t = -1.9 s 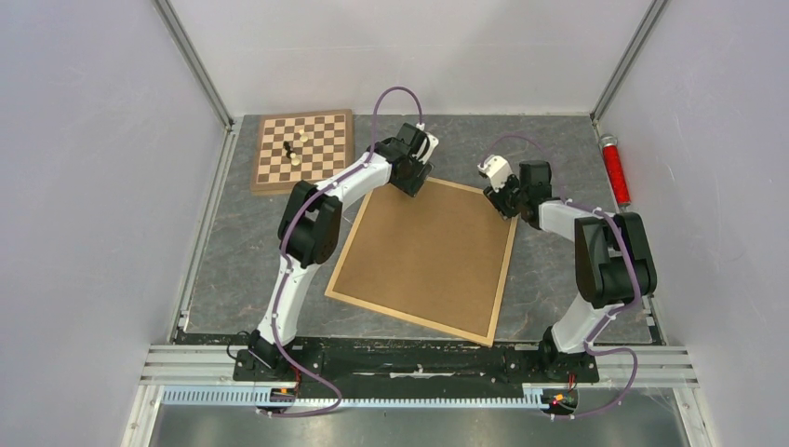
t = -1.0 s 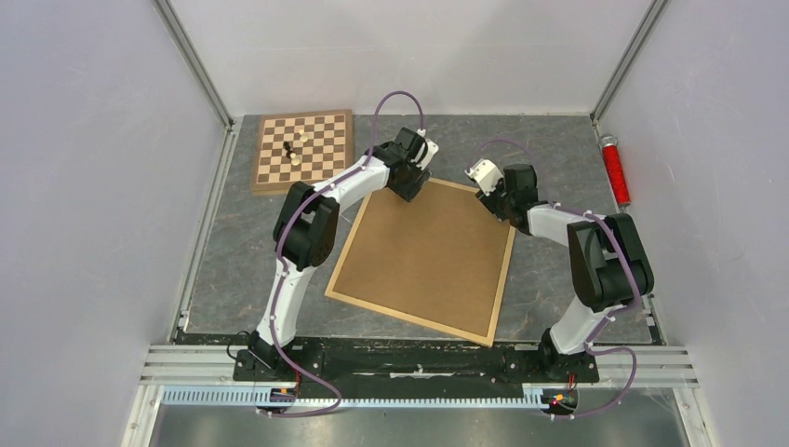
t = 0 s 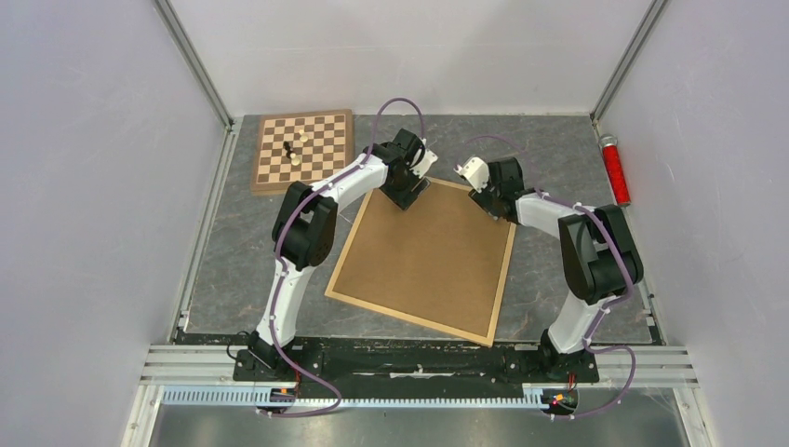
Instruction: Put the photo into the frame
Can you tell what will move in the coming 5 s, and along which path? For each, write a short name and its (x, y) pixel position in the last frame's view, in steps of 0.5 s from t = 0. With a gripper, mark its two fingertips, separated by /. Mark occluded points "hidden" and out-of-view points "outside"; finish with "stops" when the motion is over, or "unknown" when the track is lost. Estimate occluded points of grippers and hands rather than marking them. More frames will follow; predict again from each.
robot's left gripper: (390, 197)/(406, 211) (387, 202)/(402, 218) (382, 207)/(397, 223) (378, 201)/(395, 214) (395, 166)/(415, 176) (397, 172)/(417, 183) (398, 172)/(416, 184) (397, 176)/(415, 189) (391, 188)/(410, 197) (382, 201)/(403, 207) (349, 209)/(369, 219)
robot's right gripper: (493, 211)/(504, 199) (493, 212)/(503, 198) (488, 224)/(500, 206) (493, 229)/(509, 213) (481, 204)/(498, 191) (474, 188)/(492, 176) (464, 190)/(480, 179) (463, 190)/(477, 178) (461, 191)/(475, 180) (460, 193)/(475, 179) (469, 209)/(485, 189)

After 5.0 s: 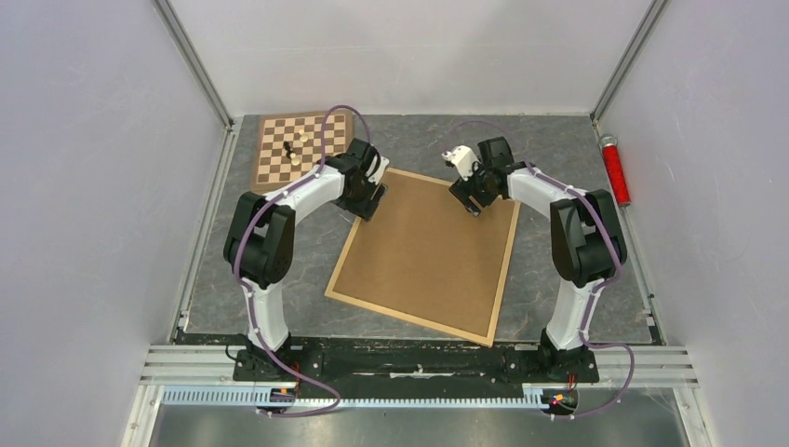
wooden picture frame with brown backing: (428, 252) (428, 252) (424, 252) (424, 252) (424, 252) (424, 252) (424, 252) (423, 252) (418, 252) (408, 253) (393, 257)
robot's left gripper: (348, 209)/(368, 220) (356, 218)/(364, 223) (361, 211)/(361, 211) (365, 205)/(365, 205) (360, 196)/(372, 215) (407, 265)/(405, 292) (431, 307)/(420, 332) (436, 320)/(428, 336) (431, 330)/(431, 330) (394, 329)/(394, 329) (365, 329)/(362, 334)
robot's right gripper: (470, 208)/(486, 189) (495, 195)/(510, 181) (498, 198)/(512, 187) (498, 208)/(511, 197) (503, 211)/(517, 200) (511, 221)/(528, 209) (525, 236)/(543, 227) (530, 239)/(547, 230) (528, 240)/(545, 231) (522, 235)/(539, 225) (481, 224)/(496, 209)

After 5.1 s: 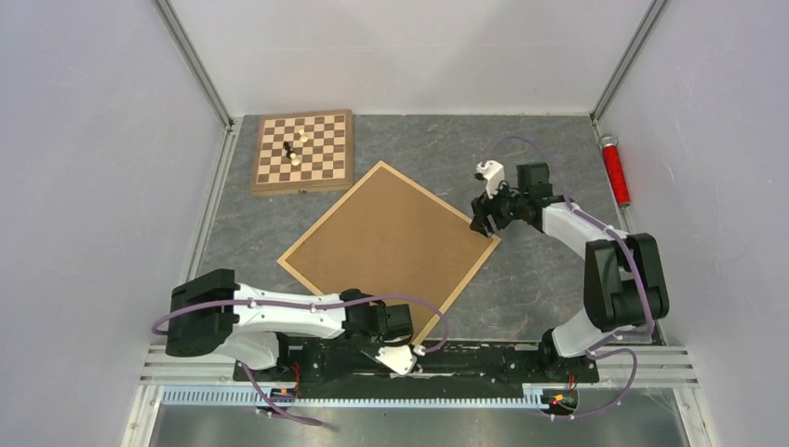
wooden picture frame with brown backing: (390, 258) (390, 258) (390, 258) (390, 257) (390, 255) (390, 254) (390, 254) (388, 255) (388, 254) (395, 249) (402, 245)
robot's left gripper: (365, 322)/(357, 334) (353, 284)/(346, 314) (331, 280)/(325, 310) (332, 276)/(327, 306) (332, 273)/(327, 302) (333, 273)/(327, 301) (333, 273)/(326, 301) (332, 273)/(325, 301) (329, 273)/(322, 301) (338, 264)/(333, 292) (344, 262)/(340, 290)
robot's right gripper: (470, 226)/(485, 210) (439, 212)/(451, 197) (432, 219)/(444, 205) (431, 219)/(443, 205) (430, 217)/(441, 204) (429, 218)/(440, 204) (429, 218)/(439, 205) (427, 218)/(437, 205) (392, 260)/(397, 243) (402, 255)/(409, 239) (423, 214)/(435, 201)

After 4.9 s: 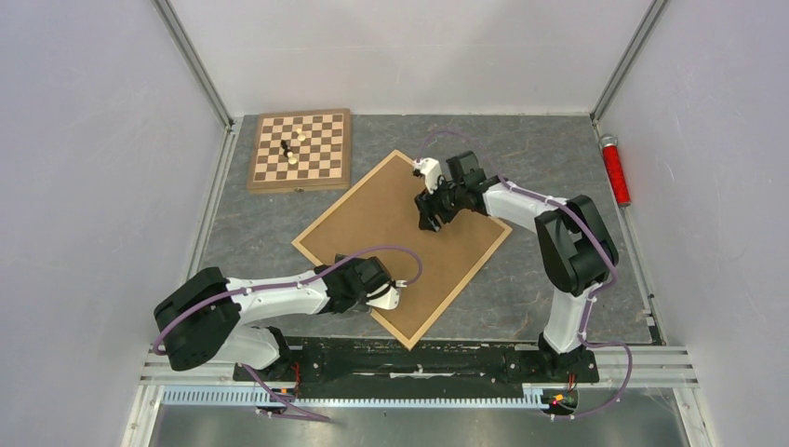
robot's right gripper: (420, 226)/(432, 212) (417, 193)/(432, 179) (420, 195)/(435, 183) (425, 192)/(440, 179) (423, 193)/(436, 180) (423, 195)/(435, 183) (415, 204)/(427, 190) (411, 205)/(424, 191) (414, 199)/(427, 186) (423, 193)/(437, 182) (424, 187)/(439, 177)

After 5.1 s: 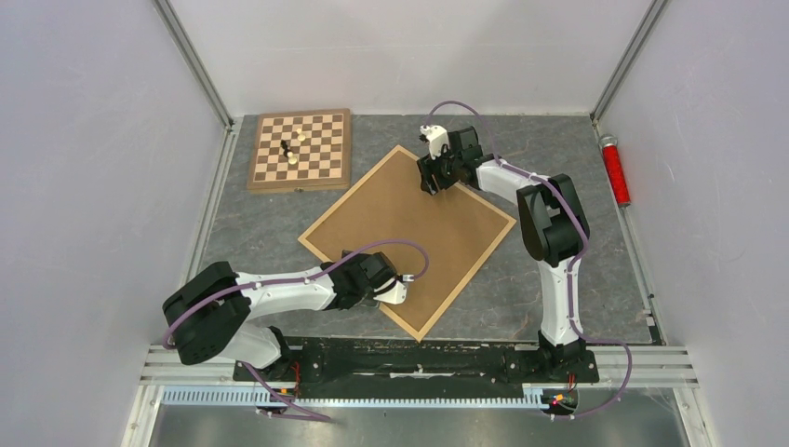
robot's right gripper: (424, 188)/(439, 177) (424, 191)/(438, 180) (425, 193)/(438, 183) (427, 197)/(437, 186) (420, 208)/(428, 197) (424, 219)/(435, 205) (476, 227)/(494, 214) (490, 225)/(508, 212) (484, 226)/(500, 214) (484, 227)/(498, 216) (482, 231)/(495, 219)

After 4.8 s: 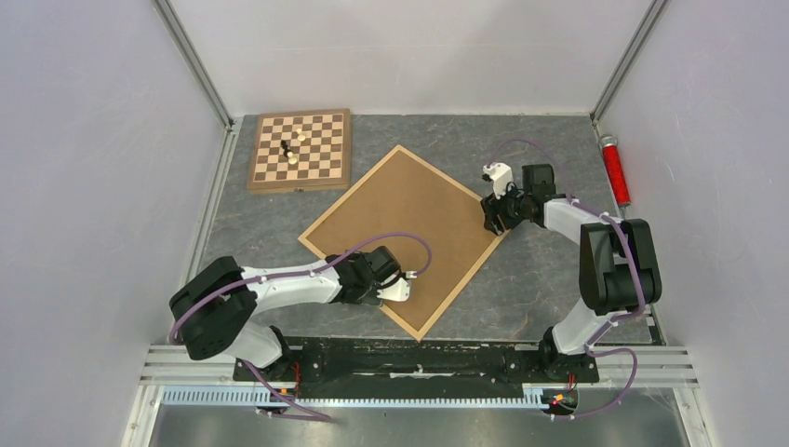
robot's left gripper: (353, 259)/(351, 286) (352, 258)/(350, 285) (352, 258)/(349, 285) (358, 262)/(356, 289) (380, 217)/(393, 243) (403, 189)/(427, 197) (418, 175)/(443, 180) (430, 177)/(453, 185) (422, 173)/(445, 181) (418, 164)/(442, 171) (416, 175)/(439, 184)

